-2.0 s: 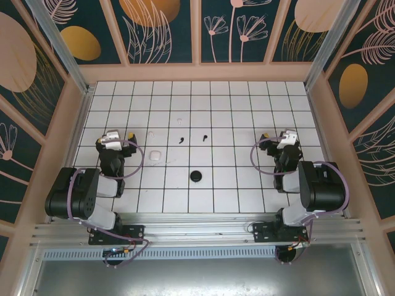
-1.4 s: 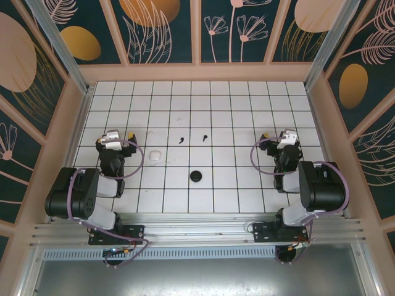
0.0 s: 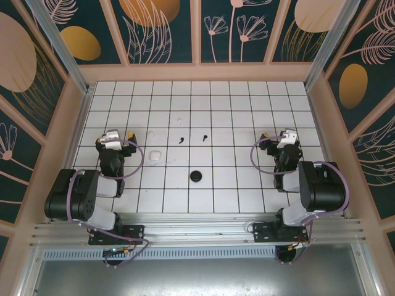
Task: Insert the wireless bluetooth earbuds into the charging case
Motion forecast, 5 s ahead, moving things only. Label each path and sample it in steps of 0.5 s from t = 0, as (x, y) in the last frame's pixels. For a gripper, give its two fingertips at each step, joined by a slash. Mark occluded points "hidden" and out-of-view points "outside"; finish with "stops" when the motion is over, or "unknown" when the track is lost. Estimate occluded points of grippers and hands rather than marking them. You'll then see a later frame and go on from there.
black round charging case: (196, 176) (196, 176) (196, 176) (196, 176) (196, 176) (196, 176) hidden hidden hidden hidden (198, 128)
robot's left gripper: (106, 136)/(128, 133) (105, 120)/(127, 116) (128, 130)/(145, 124) (147, 147)/(165, 143) (153, 155)/(167, 153) (154, 157)/(165, 155) (160, 150)/(168, 150) (185, 143)/(193, 149) (203, 139)/(209, 144) (204, 138)/(206, 139) (194, 128)/(196, 129)
robot's right gripper: (267, 133)/(287, 137) (265, 114)/(284, 121) (214, 153)/(233, 158) (183, 172)/(201, 172) (189, 176)/(207, 176) (193, 177)/(206, 176) (194, 164)/(204, 165) (199, 132)/(207, 136) (203, 136)/(210, 141) (198, 135)/(209, 143) (220, 120)/(226, 122)

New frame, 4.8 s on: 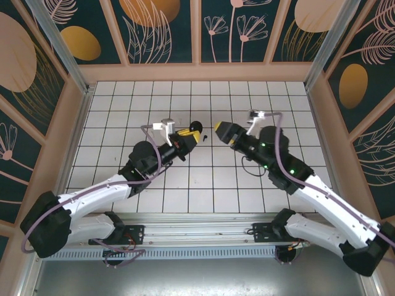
black round charging case: (196, 128) (201, 128) (201, 128) (202, 130) (202, 132) (202, 131) (203, 126) (203, 121) (201, 121) (199, 126) (196, 141)
robot's left gripper: (196, 131)/(198, 132) (202, 131)/(202, 133) (204, 132)/(204, 133) (198, 129)/(199, 135) (182, 128)/(185, 138) (192, 131)/(194, 141) (193, 121)/(195, 126) (200, 122)/(200, 125) (201, 117)/(202, 119) (197, 126)/(198, 129) (195, 142)/(195, 146)
robot's right gripper: (216, 125)/(224, 129) (209, 126)/(213, 125) (207, 128)/(208, 126) (206, 131)/(207, 130) (207, 131)/(208, 130) (206, 131)/(207, 130) (207, 124)/(208, 124) (208, 121)/(209, 121) (207, 119)/(214, 116) (206, 140)/(214, 127) (201, 149)/(204, 135)

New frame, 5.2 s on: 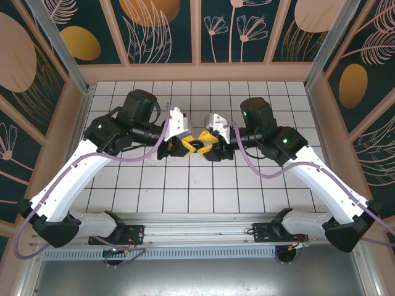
black round charging case: (195, 146) (192, 147) (199, 132) (197, 127) (195, 125) (197, 128) (197, 136) (197, 136) (197, 132) (196, 133) (195, 135)
robot's left gripper: (194, 144)/(194, 148) (189, 136)/(191, 150) (180, 119)/(186, 133) (187, 121)/(187, 135) (190, 123)/(190, 128) (192, 125)/(192, 127) (194, 135)/(194, 137) (190, 127)/(192, 138) (193, 129)/(194, 137) stops
robot's right gripper: (198, 152)/(199, 141) (193, 151)/(193, 148) (201, 135)/(202, 132) (198, 129)/(199, 127) (196, 129)/(196, 127) (194, 133)/(195, 124) (199, 139)/(199, 135) (198, 137)/(198, 134) (199, 131)/(199, 129) (195, 134)/(196, 131) (196, 135)/(196, 133)

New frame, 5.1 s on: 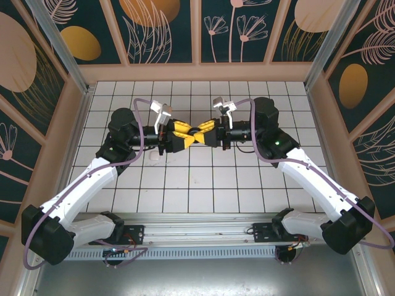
black round charging case: (194, 135) (194, 135) (193, 137) (189, 144) (188, 147) (188, 147) (189, 147) (187, 146) (186, 144) (185, 145) (188, 150)
robot's left gripper: (194, 131)/(194, 138) (194, 135)/(194, 137) (192, 133)/(192, 136) (186, 146)/(187, 149) (187, 148)/(187, 151) (188, 150)/(188, 152) (187, 148)/(188, 150) (186, 146)/(186, 149) (183, 144)/(184, 147) (183, 145)/(183, 148) (187, 151)/(187, 153)
robot's right gripper: (196, 135)/(196, 133) (196, 136)/(196, 133) (195, 134)/(197, 128) (194, 127)/(198, 123) (189, 143)/(192, 136) (189, 146)/(192, 137) (192, 146)/(196, 138) (194, 137)/(198, 131) (195, 135)/(200, 129) (193, 136)/(200, 129) (186, 146)/(189, 139)

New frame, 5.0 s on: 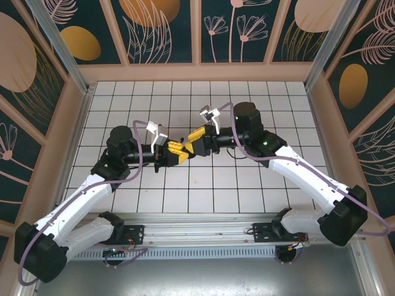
black round charging case: (188, 150) (189, 149) (191, 147) (191, 147) (190, 147) (190, 147) (189, 147) (183, 147) (176, 147) (171, 147) (170, 148)
robot's left gripper: (187, 151)/(187, 153) (188, 149)/(188, 152) (184, 143)/(186, 153) (189, 146)/(189, 152) (189, 148)/(189, 152) (188, 149)/(189, 150) (185, 151)/(185, 153) (182, 149)/(182, 151) (176, 150)/(176, 151) (168, 151)/(169, 152) (167, 152)/(168, 153)
robot's right gripper: (186, 146)/(189, 139) (188, 148)/(189, 145) (191, 143)/(192, 141) (190, 144)/(191, 142) (189, 145)/(190, 143) (188, 145)/(189, 139) (191, 133)/(196, 129) (202, 119)/(209, 118) (186, 134)/(191, 136) (181, 136)/(186, 139) (181, 135)/(186, 137)

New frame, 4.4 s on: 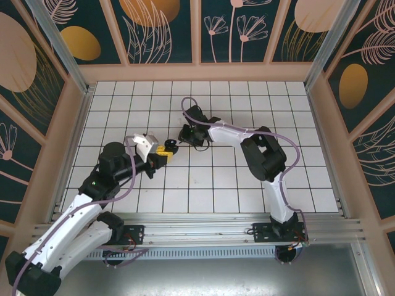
black round charging case: (171, 147) (170, 147) (170, 148) (169, 149) (169, 149) (174, 147) (181, 138) (181, 135) hidden hidden hidden
robot's left gripper: (169, 151)/(170, 152) (167, 152)/(168, 153) (167, 153)/(168, 154) (167, 153)/(168, 154) (167, 153)/(168, 154) (172, 152)/(173, 153) (179, 141)/(180, 142) (183, 137)/(184, 138) stops
robot's right gripper: (182, 139)/(187, 141) (180, 134)/(186, 136) (180, 136)/(184, 138) (178, 138)/(183, 139) (181, 138)/(183, 138) (192, 124)/(194, 125) (195, 116)/(197, 116) (183, 120)/(185, 120) (183, 125)/(184, 125) stops

